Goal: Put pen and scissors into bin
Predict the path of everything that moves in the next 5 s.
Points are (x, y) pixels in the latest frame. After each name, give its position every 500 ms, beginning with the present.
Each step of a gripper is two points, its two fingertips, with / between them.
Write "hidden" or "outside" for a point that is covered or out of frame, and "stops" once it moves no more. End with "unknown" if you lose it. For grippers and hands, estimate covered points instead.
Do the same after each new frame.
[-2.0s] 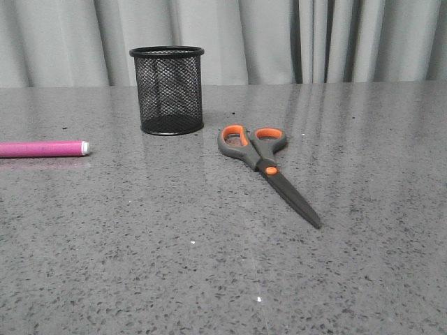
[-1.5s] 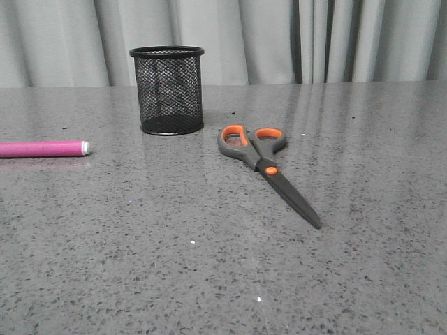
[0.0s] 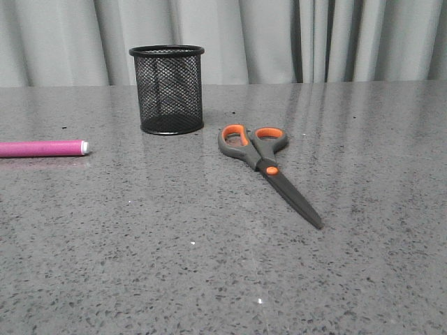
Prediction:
pink pen: (40, 149) (40, 149) (40, 149) (40, 149) (40, 149) (40, 149) (40, 149) hidden (156, 4) (166, 24) (176, 67)
robot's left gripper: outside outside outside outside (14, 109)/(13, 124) (49, 127)/(38, 145) (50, 141)/(46, 149) (97, 21)/(98, 22) outside outside (184, 0)/outside

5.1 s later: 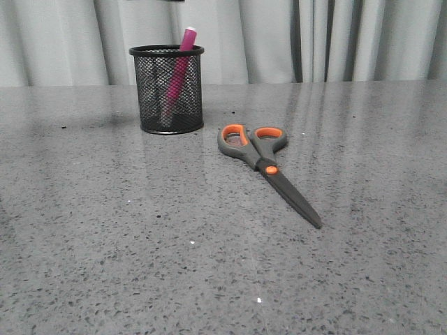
grey and orange scissors: (267, 166) (267, 166) (267, 166) (267, 166) (267, 166) (270, 160) (266, 92) (247, 33) (214, 41) (181, 50) (162, 55)
robot's right gripper: outside outside (387, 21)/(419, 26) (262, 87)/(300, 86) (245, 148)/(283, 143) (247, 153)/(276, 147) (252, 145)/(267, 140) outside outside (156, 20)/(172, 19) (154, 37)/(173, 35)

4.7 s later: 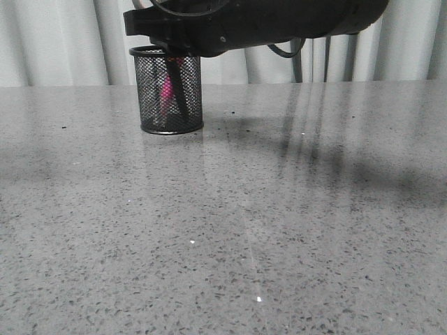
grey and orange scissors: (168, 53) (158, 56) stops
robot's right gripper: (159, 33)/(174, 32) (150, 25)/(174, 22) outside outside outside outside stops

